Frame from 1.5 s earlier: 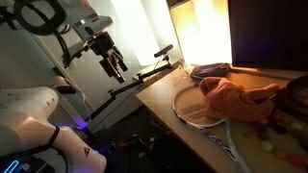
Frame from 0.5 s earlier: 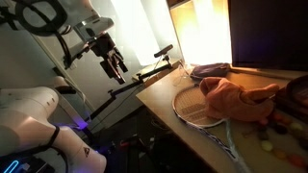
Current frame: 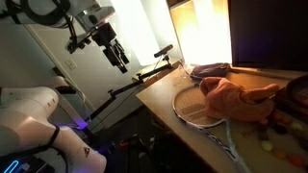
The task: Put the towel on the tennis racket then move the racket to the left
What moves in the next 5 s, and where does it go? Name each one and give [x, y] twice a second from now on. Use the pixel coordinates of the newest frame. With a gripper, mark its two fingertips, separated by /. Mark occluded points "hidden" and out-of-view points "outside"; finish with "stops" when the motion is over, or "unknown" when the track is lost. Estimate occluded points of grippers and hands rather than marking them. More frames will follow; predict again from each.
gripper: [127, 72]/[128, 63] [134, 46]/[133, 41] [147, 30]/[146, 25] [159, 32]/[159, 28] [161, 34]/[161, 30] [161, 34]/[161, 30] [161, 34]/[161, 30] [168, 44]/[168, 40] [175, 63]/[174, 58] [170, 78]/[162, 73] [162, 79]/[148, 78]

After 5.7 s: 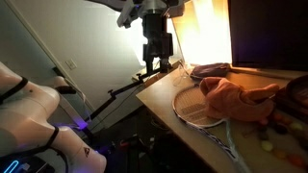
gripper: [165, 73]/[151, 74] [190, 59]/[171, 64] [199, 54]/[178, 61] [209, 53]/[186, 59] [214, 53]/[191, 59] [205, 45]/[184, 53] [196, 51]/[177, 58] [209, 67]/[188, 71] [222, 72]/[201, 76] [233, 77]/[210, 80] [238, 82]/[214, 84]

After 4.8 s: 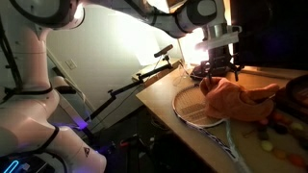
orange towel: [236, 99] [236, 99] [236, 99] [236, 100] [236, 101] [236, 104] [235, 104] [230, 102] [223, 99] [215, 97] [207, 97]
gripper: [237, 81]/[213, 83] [238, 82]/[215, 84] [238, 82]/[215, 84] [237, 83]/[213, 85] [230, 92]/[208, 93] [225, 101]/[212, 101] [218, 98]/[215, 98] [212, 90]/[209, 90] [210, 82]/[207, 83] [202, 79]/[200, 80] [195, 82]/[193, 82]

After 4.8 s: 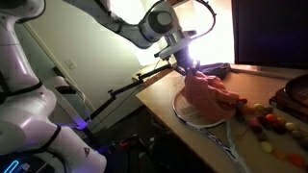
orange towel: [209, 97] [204, 97] [200, 97] [199, 97] [198, 98] stops
gripper: [197, 81]/[195, 81] [192, 83]/[190, 84] [187, 85]/[185, 86] [185, 86]/[184, 87] [182, 89]/[180, 90] [188, 87]/[178, 91] [194, 81]/[177, 88] [190, 85]/[172, 92] [193, 102]/[173, 104] [205, 111]/[182, 110] [223, 112]/[198, 111]

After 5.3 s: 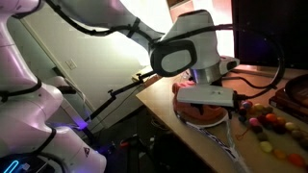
orange towel: [198, 100] [198, 100] [198, 100] [198, 100] [200, 100] [209, 99] [212, 98] [208, 96] [203, 93] [202, 91] [202, 89]
white and black tennis racket: [211, 124] [211, 124] [211, 124] [211, 124] [212, 124] [220, 123] [222, 121] [218, 118] [215, 114] [214, 111] [215, 109]
gripper: [230, 117]/[204, 114] [241, 125]/[214, 120] [246, 128]/[219, 123] [250, 138]/[222, 132] [250, 138]/[224, 132] [246, 136]/[235, 134] [242, 135]/[237, 134] [237, 128]/[231, 127] [232, 121]/[227, 121] [234, 116]/[228, 116] [232, 111]/[226, 111]

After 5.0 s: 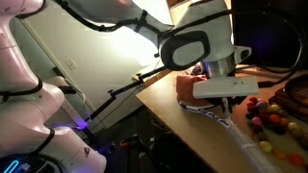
white and black tennis racket: [215, 109] [215, 109] [213, 110] [212, 115] [213, 117] stops
gripper: [232, 111]/[226, 111] [231, 112]/[226, 112] [229, 112]/[224, 112] [228, 120]/[223, 120] [232, 127]/[228, 126] [236, 126]/[223, 123] [243, 123]/[218, 118] [242, 119]/[217, 117] [244, 119]/[219, 118] [246, 118]/[221, 119] [245, 116]/[224, 121]

